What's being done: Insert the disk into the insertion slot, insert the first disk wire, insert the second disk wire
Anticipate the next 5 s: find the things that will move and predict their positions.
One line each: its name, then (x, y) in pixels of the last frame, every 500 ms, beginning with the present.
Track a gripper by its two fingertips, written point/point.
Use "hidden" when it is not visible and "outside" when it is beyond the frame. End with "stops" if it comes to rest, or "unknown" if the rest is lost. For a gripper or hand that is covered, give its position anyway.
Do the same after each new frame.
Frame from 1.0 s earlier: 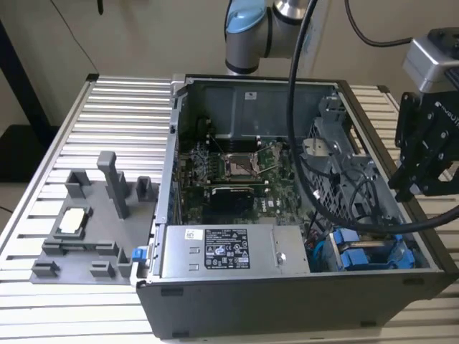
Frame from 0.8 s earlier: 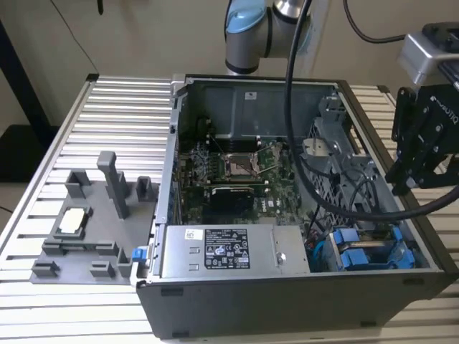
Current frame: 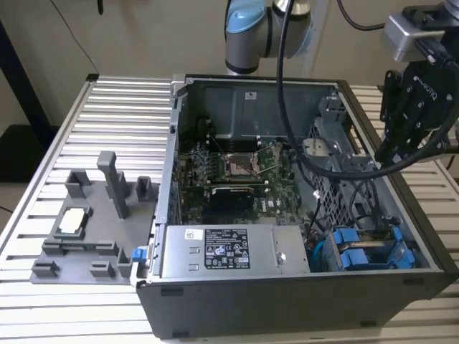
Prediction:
gripper: (378, 169)/(382, 177) (366, 169)/(370, 177) (352, 169)/(356, 177) (340, 168)/(343, 177) (328, 168)/(331, 176) (327, 170)/(330, 178) (327, 171)/(330, 179) (324, 171)/(327, 178) (323, 171)/(326, 179) (325, 173)/(328, 180) (324, 175)/(328, 182)

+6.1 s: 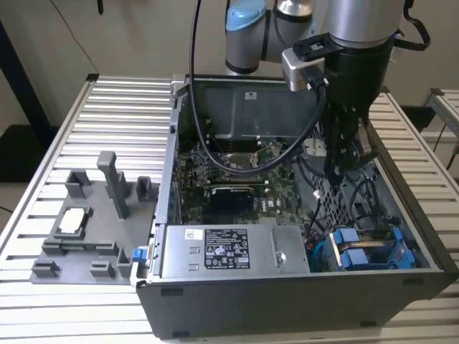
black disk cable with connector: (308, 179) (308, 179) (308, 179) (308, 179) (310, 179) (311, 179) (312, 179) (313, 179) (313, 179) (317, 181) (322, 183)
gripper: (324, 178)/(327, 185) (324, 179)/(328, 186) (325, 180)/(328, 187) (324, 180)/(328, 187) (324, 181)/(328, 188) (325, 182)/(327, 186) (325, 183)/(327, 185) (325, 183)/(326, 185) (326, 184)/(327, 187) (331, 190)/(332, 193) (337, 197)/(338, 200)

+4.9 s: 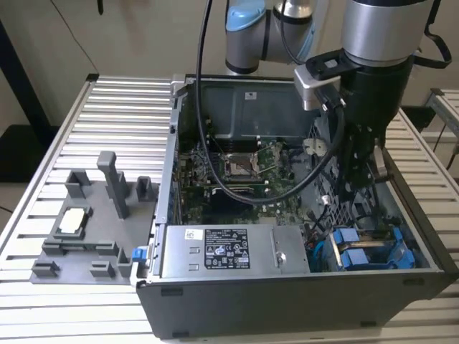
black disk cable with connector: (321, 183) (325, 186) (330, 188) (334, 189) (337, 190) stops
gripper: (335, 196)/(337, 199) (341, 203)/(343, 206) (347, 210)/(349, 213) (353, 214)/(354, 217) (357, 214)/(359, 218) (361, 215)/(363, 218) (365, 216)/(367, 219) (367, 216)/(369, 219) (365, 211)/(366, 214) stops

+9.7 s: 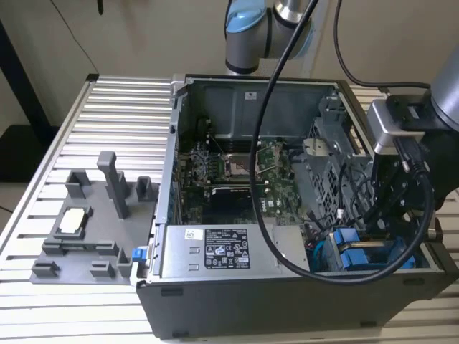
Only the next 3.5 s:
gripper: (362, 219)/(363, 223) (363, 220)/(364, 223) (362, 221)/(364, 224) (361, 222)/(362, 226) (361, 222)/(362, 227) (364, 216)/(366, 224) (371, 207)/(373, 215) (378, 196)/(381, 205)

